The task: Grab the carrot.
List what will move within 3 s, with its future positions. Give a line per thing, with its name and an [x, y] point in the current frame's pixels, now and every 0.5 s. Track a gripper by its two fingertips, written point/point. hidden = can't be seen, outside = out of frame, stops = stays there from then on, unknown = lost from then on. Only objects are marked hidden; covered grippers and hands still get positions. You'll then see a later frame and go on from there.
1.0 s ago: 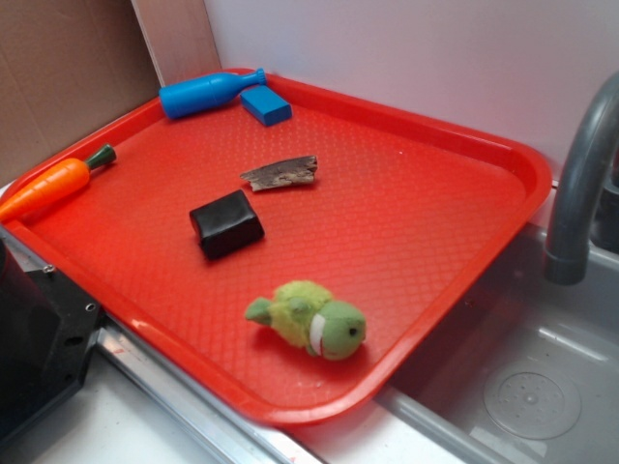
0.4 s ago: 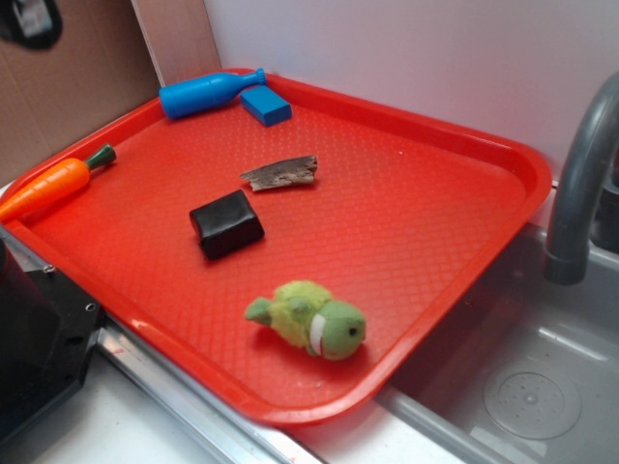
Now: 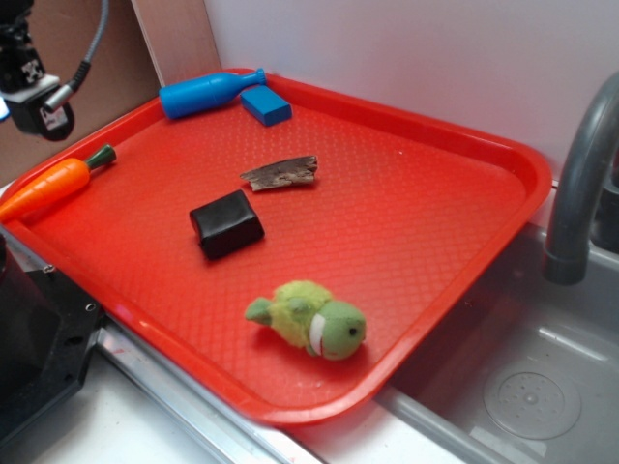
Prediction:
orange toy carrot: [54, 184] [54, 184] [54, 184] [84, 194] [113, 205] [83, 74] hidden
robot's right gripper: [8, 114]/[59, 128] [6, 144]/[49, 155] [45, 168]/[85, 179] [78, 187]/[116, 202] [118, 211]/[147, 223] [98, 96]/[130, 106] outside

